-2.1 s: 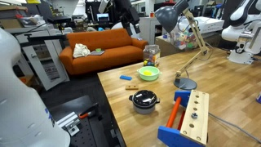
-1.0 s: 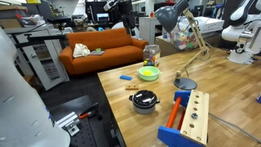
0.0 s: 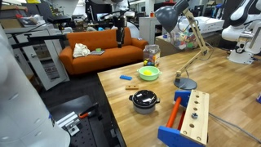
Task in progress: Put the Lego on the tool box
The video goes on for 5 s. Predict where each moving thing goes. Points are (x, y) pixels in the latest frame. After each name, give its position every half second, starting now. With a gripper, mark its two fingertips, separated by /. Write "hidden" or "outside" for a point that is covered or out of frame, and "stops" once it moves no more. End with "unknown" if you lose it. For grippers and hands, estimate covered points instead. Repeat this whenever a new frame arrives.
gripper: (121, 48)/(122, 44) (121, 48)/(123, 44) (115, 56)/(119, 53) (114, 63)/(117, 59) (114, 63)/(118, 59) (114, 68)/(117, 64) (117, 77)/(120, 73) (121, 79)/(125, 76) (121, 79)/(124, 75) (121, 79)/(124, 76) (123, 78)/(125, 77)

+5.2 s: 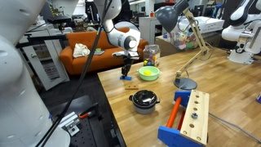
blue Lego brick: (126, 78) (122, 76) (119, 74) (118, 74) (122, 76) (122, 76) (125, 76) (148, 76) (166, 78) (170, 79) (183, 81)
gripper: (124, 78)/(125, 77) (124, 78)/(125, 77) (116, 73)/(117, 72) (115, 74)/(118, 73) (119, 75)/(123, 74) (118, 75)/(123, 74) (120, 75)/(125, 74) (143, 75)/(149, 75) (163, 77)/(170, 77) (165, 77)/(171, 77) (177, 77)/(184, 78)

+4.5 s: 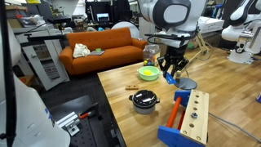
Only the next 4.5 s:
blue Lego brick: (170, 79) (182, 81) (190, 86) (196, 89) (196, 93) (195, 96) (196, 98) stops
gripper: (165, 77)/(171, 77) (175, 77)/(182, 77) (186, 83)/(193, 84) (192, 87)/(200, 89) (192, 89)/(200, 92) (192, 93)/(200, 96) (193, 95)/(201, 98) (189, 93)/(208, 99) (183, 83)/(206, 89) (149, 79)/(169, 86)

